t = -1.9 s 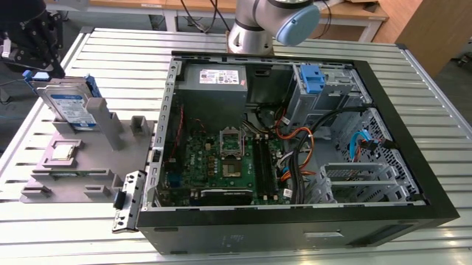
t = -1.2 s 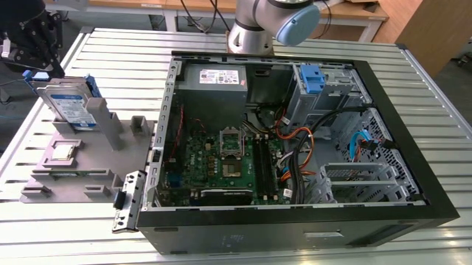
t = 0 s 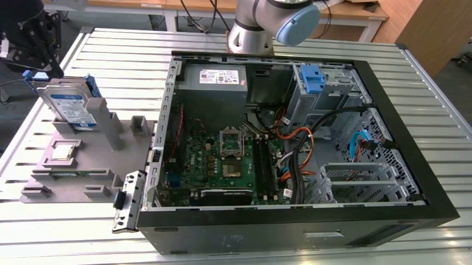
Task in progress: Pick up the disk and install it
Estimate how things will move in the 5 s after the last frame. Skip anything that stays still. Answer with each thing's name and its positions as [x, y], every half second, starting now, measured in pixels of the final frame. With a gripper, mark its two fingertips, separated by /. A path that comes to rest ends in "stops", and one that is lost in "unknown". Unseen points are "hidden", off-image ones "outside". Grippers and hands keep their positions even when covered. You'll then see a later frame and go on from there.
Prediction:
gripper: [59, 86]/[59, 86] [59, 86]/[58, 86] [59, 86]/[58, 86] [59, 86]/[58, 87] [62, 81]/[55, 91] [63, 78]/[52, 94] [64, 77]/[51, 95] [66, 79]/[53, 98] [68, 83]/[56, 101] [70, 85]/[58, 104] [70, 87]/[59, 105]

